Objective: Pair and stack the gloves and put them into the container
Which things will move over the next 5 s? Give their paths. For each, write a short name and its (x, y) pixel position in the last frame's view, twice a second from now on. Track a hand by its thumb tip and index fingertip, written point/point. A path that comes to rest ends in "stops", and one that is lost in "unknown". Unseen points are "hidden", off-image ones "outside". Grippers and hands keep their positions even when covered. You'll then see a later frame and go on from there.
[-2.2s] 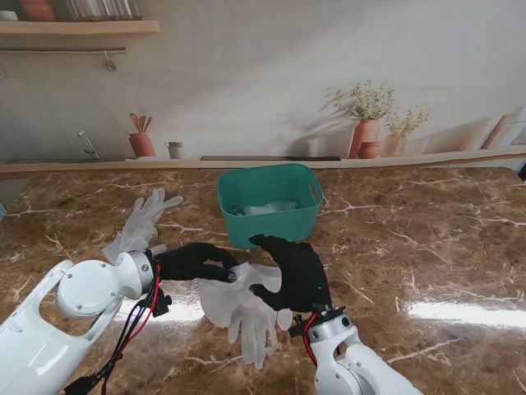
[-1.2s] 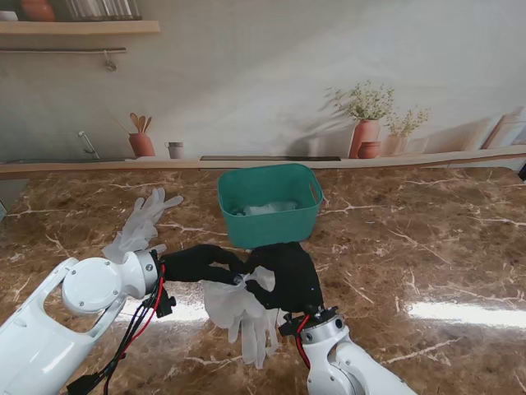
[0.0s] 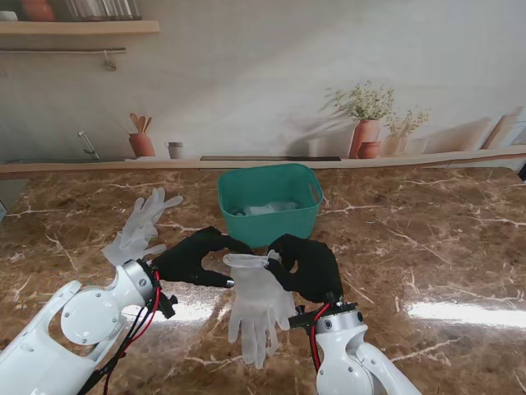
translucent white glove: (256, 290) (256, 301) (246, 332) (253, 332) (259, 323) (258, 316) (259, 312) stops
left black robot hand: (233, 283)/(253, 253) (239, 286)/(241, 274) (230, 314)/(235, 300) (234, 311)/(236, 299) (237, 296)/(237, 286) (240, 280)/(239, 269) (242, 272)/(242, 259) (240, 275)/(244, 256) (234, 274)/(237, 246) (227, 271)/(227, 246) (221, 269)/(220, 247)
right black robot hand: (266, 263)/(270, 251) (269, 281)/(270, 271) (268, 322)/(268, 307) (265, 312)/(264, 298) (263, 292)/(264, 280) (264, 277)/(267, 266) (266, 269)/(269, 258) (272, 270)/(275, 254) (272, 271)/(275, 245) (262, 276)/(263, 246) (260, 281)/(258, 252)

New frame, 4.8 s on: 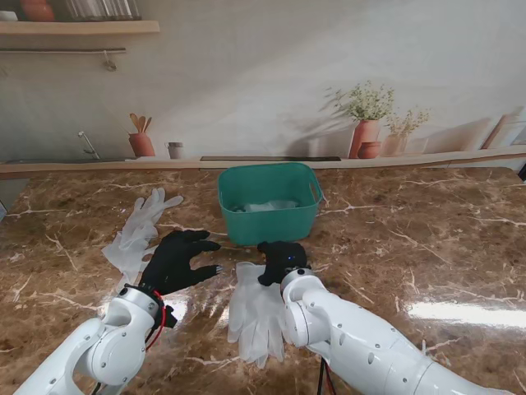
translucent white glove: (261, 310) (260, 311) (261, 306) (264, 299) (263, 312) (261, 317) (259, 321) (259, 321) (259, 321) (262, 322) (266, 324)
translucent white glove: (259, 313) (259, 313) (260, 310) (263, 303) (261, 316) (260, 320) (260, 323) (260, 323) (260, 323) (262, 325) (266, 327)
left black robot hand: (221, 269)/(220, 247) (221, 269)/(220, 249) (221, 268)/(220, 248) (221, 267)/(221, 248) (222, 267)/(222, 247) (221, 266)/(221, 246) (221, 265)/(219, 245) (216, 263)/(214, 243) stops
right black robot hand: (259, 280)/(258, 247) (261, 282)/(257, 263) (263, 272)/(262, 257) (267, 270)/(266, 256) (267, 302)/(265, 288) (261, 308)/(257, 297) (256, 314)/(250, 304) (252, 314)/(230, 299) (250, 314)/(216, 295) (257, 314)/(228, 297) (264, 313)/(244, 301)

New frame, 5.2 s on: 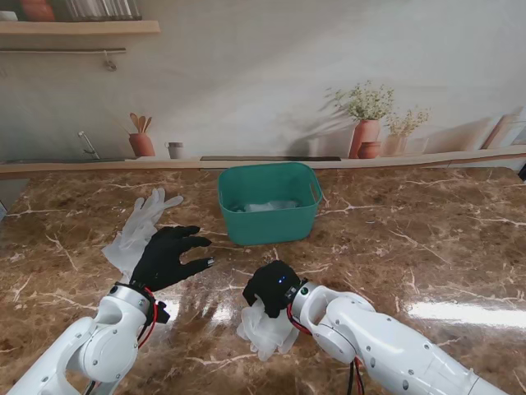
translucent white glove: (267, 325) (270, 311) (274, 303) (273, 310) (274, 304) (276, 286) (276, 212) (273, 175) (269, 179) (266, 196) (267, 205)
translucent white glove: (267, 328) (269, 313) (273, 305) (273, 311) (273, 306) (275, 288) (275, 213) (273, 177) (269, 181) (265, 198) (265, 207)
right black robot hand: (267, 313)/(249, 302) (272, 297)/(256, 287) (282, 298)/(272, 287) (284, 320)/(276, 306) (286, 320)/(273, 306) (285, 296)/(276, 289) (286, 223)/(278, 216) (281, 184)/(273, 177) (272, 187)/(266, 176) (270, 194)/(265, 174) (280, 198)/(274, 173)

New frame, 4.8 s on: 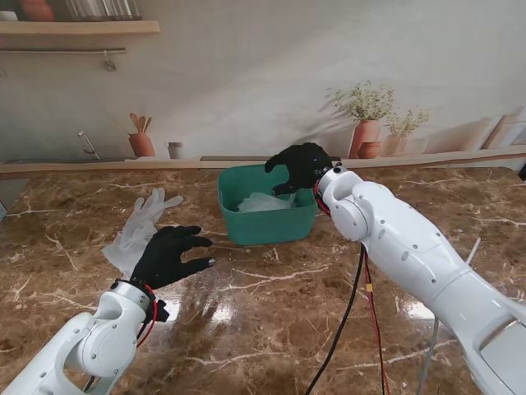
translucent white glove: (145, 218) (145, 218) (145, 218) (145, 218) (145, 218) (145, 218) (146, 218) (147, 216) (149, 214) (151, 215) (183, 238)
left black robot hand: (214, 261)/(212, 243) (215, 258)/(213, 237) (198, 254)/(197, 234) (183, 250)/(182, 230) (144, 250)/(148, 229) (122, 251)/(129, 231) (123, 252)/(131, 235) (127, 239)/(132, 225) (130, 225)/(133, 215) (140, 216)/(141, 207) (175, 232)/(177, 223)
right black robot hand: (273, 192)/(266, 170) (293, 209)/(290, 179) (302, 239)/(302, 207) (310, 267)/(312, 234) (310, 265)/(312, 233) (309, 264)/(310, 233) (307, 263)/(310, 232) (306, 262)/(309, 232) (305, 261)/(308, 233) (303, 261)/(307, 233) (284, 269)/(287, 236)

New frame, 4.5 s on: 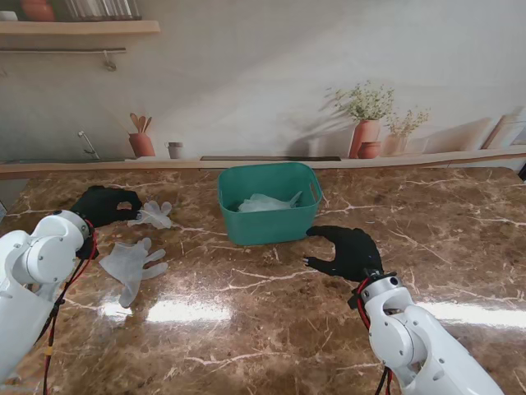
translucent white glove: (151, 215) (183, 238) (214, 261) (240, 279) (252, 285) (251, 318) (248, 339) (254, 327) (259, 310) stops
left black robot hand: (140, 216)/(141, 207) (175, 232)/(177, 223) (210, 249)/(213, 239) (235, 261)/(239, 251) (233, 264)/(236, 255) (231, 295)/(239, 288) (223, 312)/(230, 302) (233, 285)/(237, 276) (245, 269)/(246, 260) (244, 267)/(246, 257) (218, 265)/(224, 251)
right black robot hand: (303, 261)/(307, 233) (284, 269)/(287, 236) (265, 276)/(268, 240) (254, 280)/(257, 245) (267, 270)/(271, 258) (267, 304)/(270, 294) (257, 319)/(259, 309) (258, 290)/(261, 281) (270, 269)/(273, 260) (272, 269)/(276, 257) (281, 262)/(288, 243)

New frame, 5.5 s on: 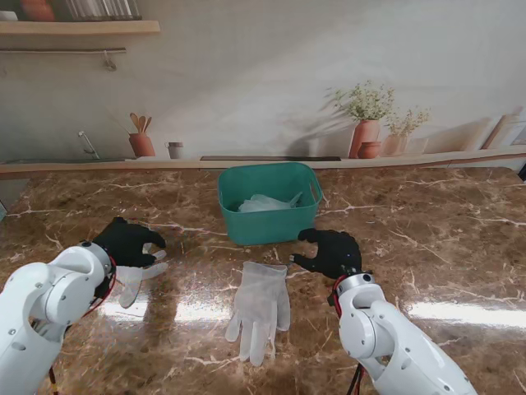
translucent white glove: (131, 266) (131, 266) (131, 266) (133, 268) (135, 266) (145, 257) (186, 243) (221, 260) (239, 278) stops
left black robot hand: (155, 260)/(164, 246) (120, 259)/(123, 240) (119, 259)/(117, 240) (122, 259)/(122, 244) (129, 248)/(128, 239) (141, 235)/(141, 226) (176, 223)/(175, 213) (210, 239)/(210, 228) (230, 249)/(231, 238) (233, 250)/(234, 239) (234, 249)/(236, 238)
right black robot hand: (291, 258)/(299, 237) (289, 255)/(296, 235) (289, 255)/(297, 235) (290, 255)/(297, 235) (291, 255)/(298, 236) (290, 256)/(296, 237) (283, 258)/(289, 236) (275, 261)/(284, 225) (263, 271)/(267, 233) (258, 279)/(257, 236) (252, 301)/(250, 244)

